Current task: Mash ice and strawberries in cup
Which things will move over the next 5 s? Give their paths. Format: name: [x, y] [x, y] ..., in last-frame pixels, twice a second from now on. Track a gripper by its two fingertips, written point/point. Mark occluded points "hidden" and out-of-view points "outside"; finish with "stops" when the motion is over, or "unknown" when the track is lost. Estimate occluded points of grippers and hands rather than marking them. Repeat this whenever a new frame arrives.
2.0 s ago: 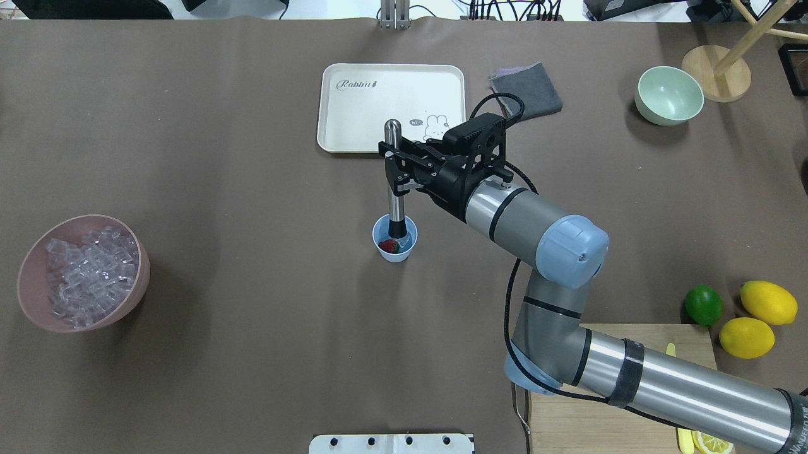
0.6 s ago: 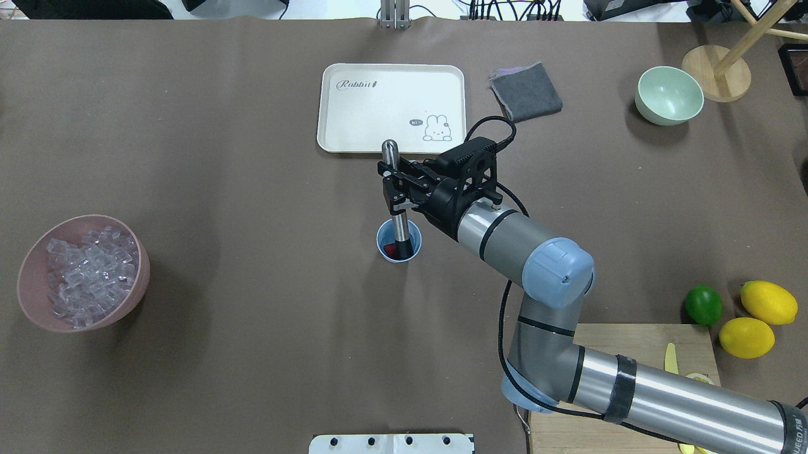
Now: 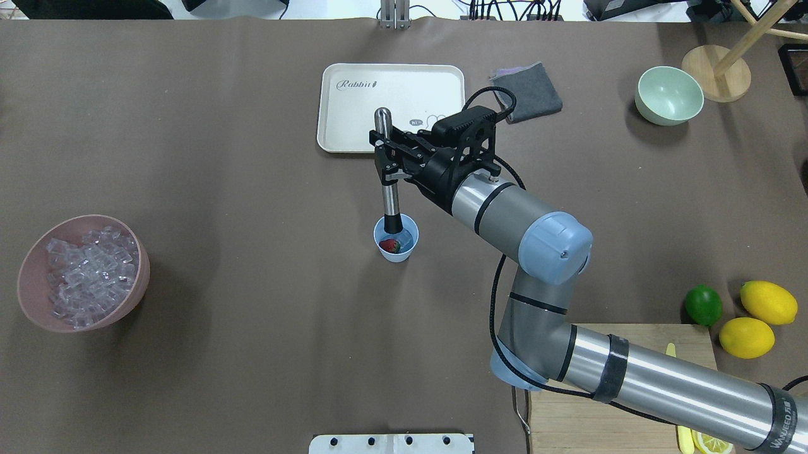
steel muddler with black tip: [388, 172] [461, 152] [574, 171] [605, 185] [636, 200] [647, 214] stops
robot's right gripper: [368, 130]/[382, 125] [435, 109]/[449, 104] [549, 134]/[562, 134] [603, 167]/[616, 169] [624, 175]/[637, 178] [637, 183]/[651, 185] [634, 161]/[674, 167] [710, 116]/[756, 120] outside outside outside

